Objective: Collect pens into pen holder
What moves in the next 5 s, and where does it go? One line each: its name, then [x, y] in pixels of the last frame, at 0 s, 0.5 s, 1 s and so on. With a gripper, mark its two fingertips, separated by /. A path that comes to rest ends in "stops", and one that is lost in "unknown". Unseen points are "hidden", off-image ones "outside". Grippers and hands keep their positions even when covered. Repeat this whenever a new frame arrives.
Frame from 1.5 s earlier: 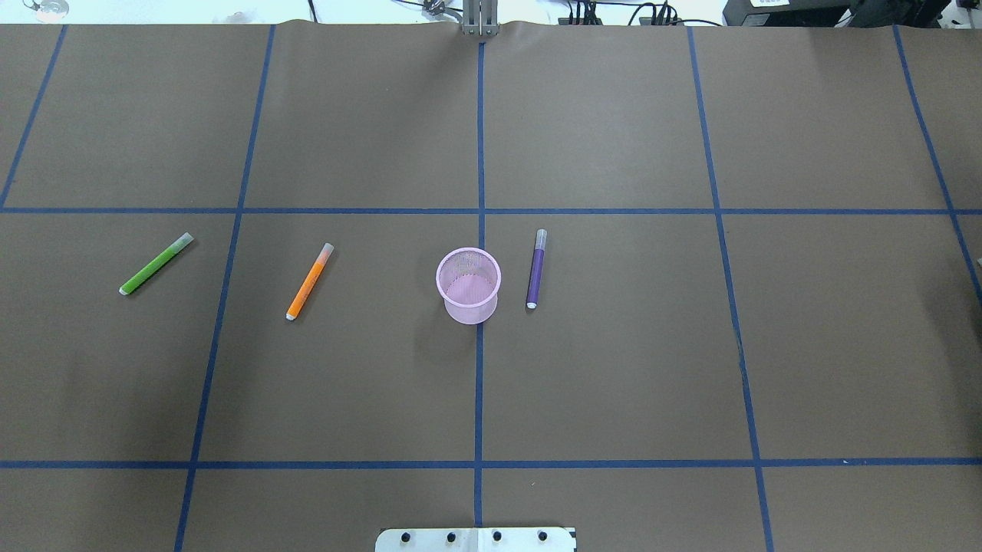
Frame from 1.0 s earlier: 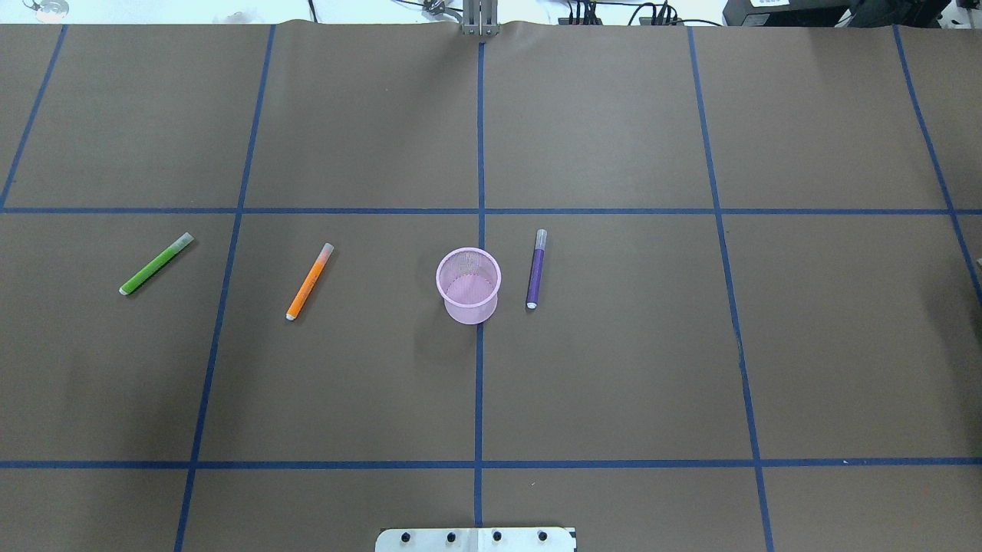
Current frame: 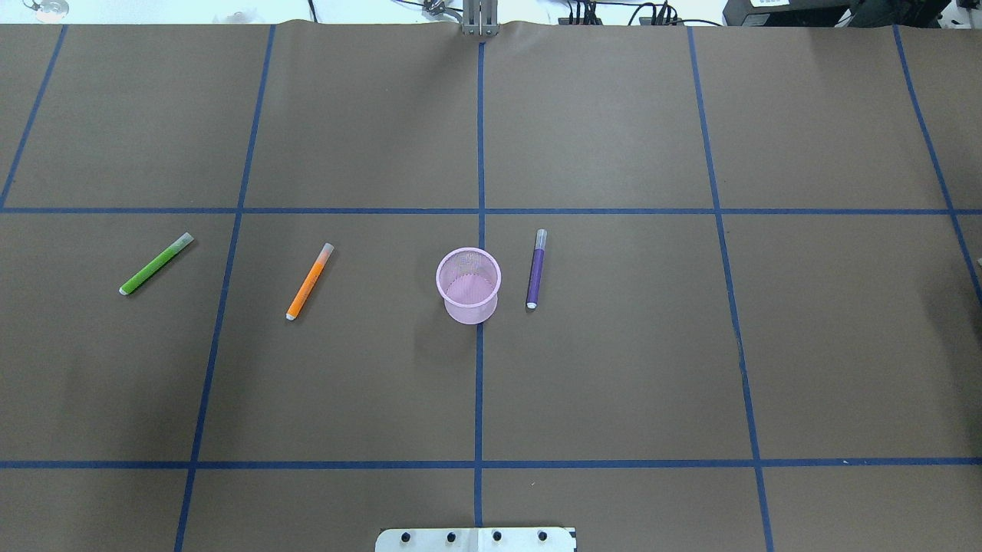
yellow pen: hidden hidden [965, 233] [839, 199] [709, 171] [541, 219] [491, 245] [474, 279] stops
robot's left gripper: outside outside outside outside outside outside outside outside/[4, 199] [41, 167]/[90, 191] [130, 208]/[167, 235] [145, 228]/[173, 252]
robot's right gripper: outside outside [955, 230]/[964, 228] [873, 173]/[883, 173] [692, 166]/[703, 168] [532, 214]/[543, 215] [482, 239]/[494, 240] [471, 254]/[496, 254] [458, 233]/[523, 237] [536, 228]/[597, 235] [582, 229]/[641, 238]

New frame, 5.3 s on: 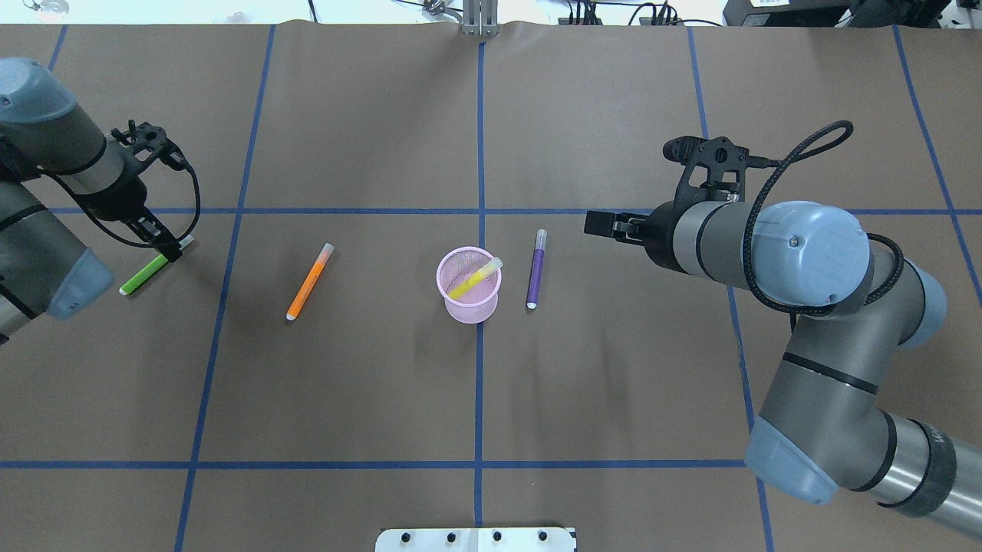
green pen: [157, 264] [157, 264] [159, 263] [228, 247] [296, 231] [362, 222] [420, 235] [478, 248] [483, 259] [467, 269] [462, 271]
robot's left gripper: [153, 237]/[178, 258] [157, 244]/[182, 267] [163, 254]/[176, 267] [170, 258]/[176, 264] [236, 220]/[243, 226] [381, 213]/[389, 220] [447, 242]/[458, 245] [489, 244]/[501, 246] [479, 230]/[490, 231] [465, 233]/[476, 235] [435, 223]/[478, 226]
robot's right gripper: [591, 223]/[650, 233] [592, 222]/[651, 232] [591, 222]/[650, 232] [591, 221]/[650, 230] [600, 222]/[658, 232] [609, 216]/[667, 226] stops

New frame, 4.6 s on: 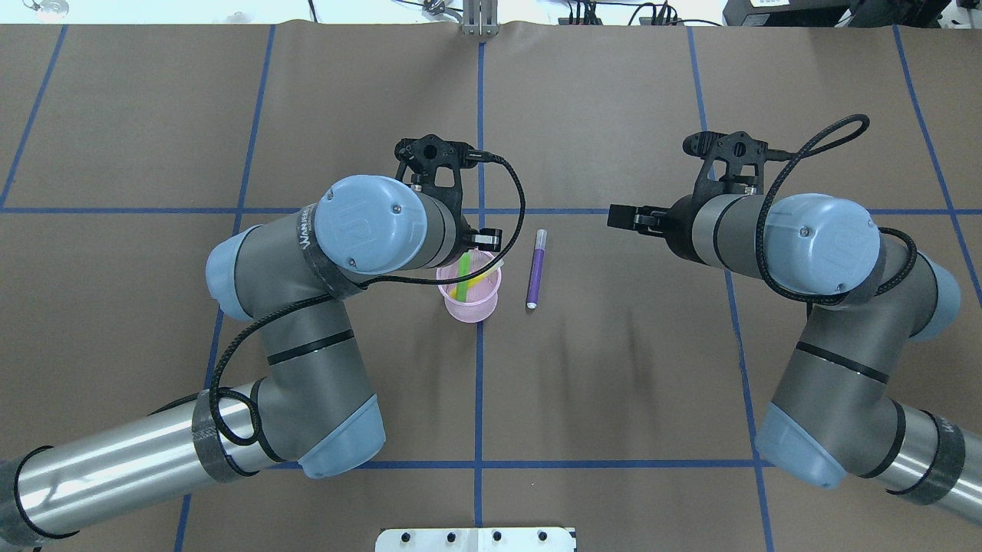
purple pen: [535, 268] [535, 268] [535, 268] [535, 268] [535, 268] [535, 268] [535, 268] [535, 268] [535, 268] [537, 249] [540, 218]
robot's left gripper: [459, 236]/[475, 238] [425, 211]/[472, 214] [359, 194]/[405, 194] [341, 199]/[387, 199] stops
robot's right gripper: [615, 217]/[673, 225] [605, 219]/[662, 228] [557, 208]/[610, 223] [532, 224]/[585, 235] [526, 240]/[575, 247] [520, 245]/[565, 251] [524, 251]/[563, 257] [522, 255]/[560, 261] [523, 258]/[551, 262] [528, 258]/[538, 259] [529, 222]/[539, 224]

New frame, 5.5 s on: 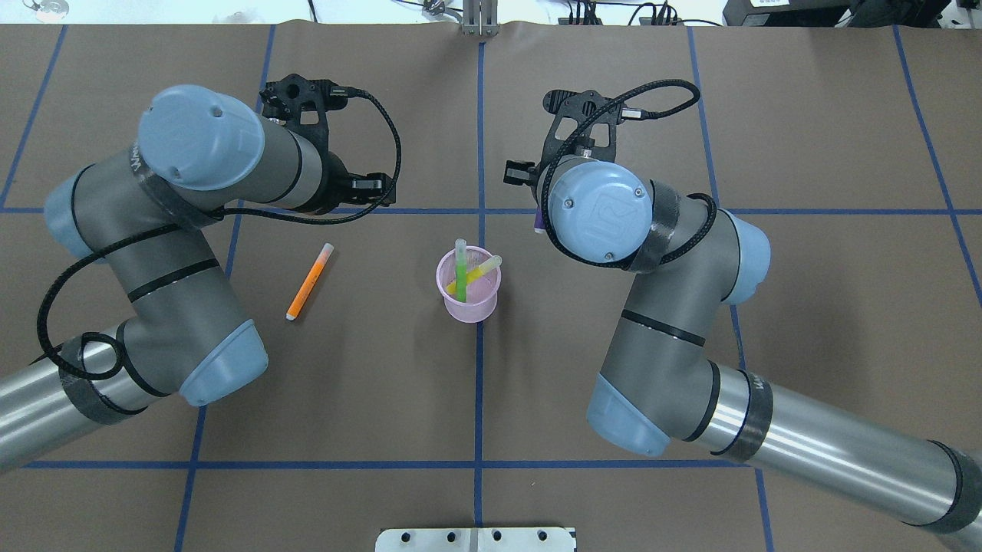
purple pen: [543, 189] [518, 209] [493, 229] [480, 239] [453, 284] stops
robot's left gripper: [340, 199]/[387, 199] [337, 194]/[383, 194] [300, 188]/[346, 190] [284, 186]/[330, 189] [278, 187]/[324, 192] [254, 198]/[297, 211] [275, 225]/[311, 239] [292, 249]/[325, 263] [305, 256]/[337, 269] [306, 259]/[336, 272] [307, 264]/[334, 275]
robot's right gripper: [537, 172]/[548, 174] [490, 183]/[501, 185] [473, 218]/[485, 218] [473, 225]/[485, 226] [453, 231]/[497, 233] [499, 202]/[562, 203] [605, 176]/[663, 183] [653, 180]/[710, 185] stops

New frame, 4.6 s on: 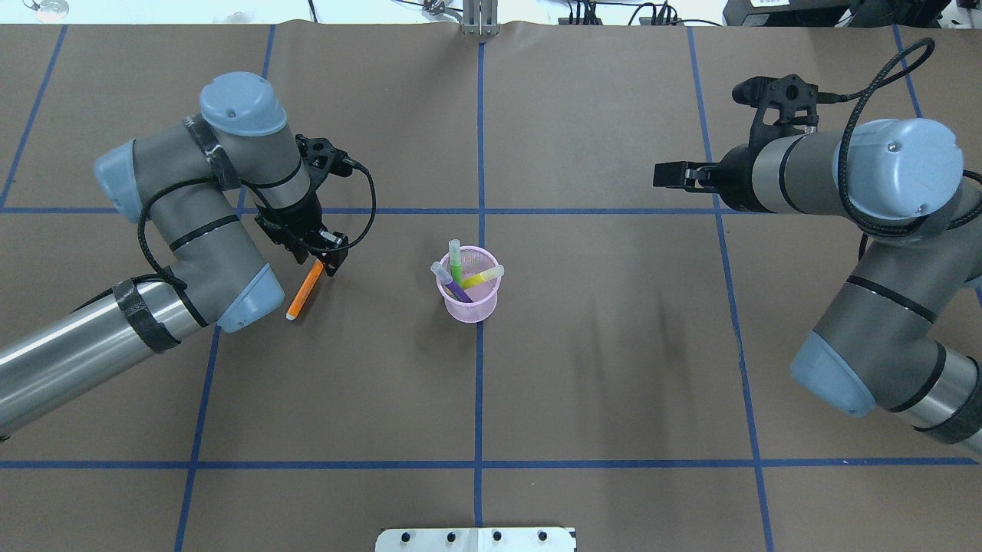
orange pen: [310, 282] [310, 282] [310, 282] [309, 282] [329, 258] [378, 236] [440, 226] [479, 228] [484, 239] [473, 259] [468, 273]
robot's left gripper: [307, 261]/[335, 273] [307, 264]/[333, 275] [309, 266]/[330, 275] [315, 270]/[323, 274] [323, 256]/[332, 259] [381, 211]/[391, 214] [447, 208]/[458, 212] [487, 215]/[498, 219] [485, 220]/[496, 225] [477, 226]/[490, 231] [450, 215]/[503, 236]

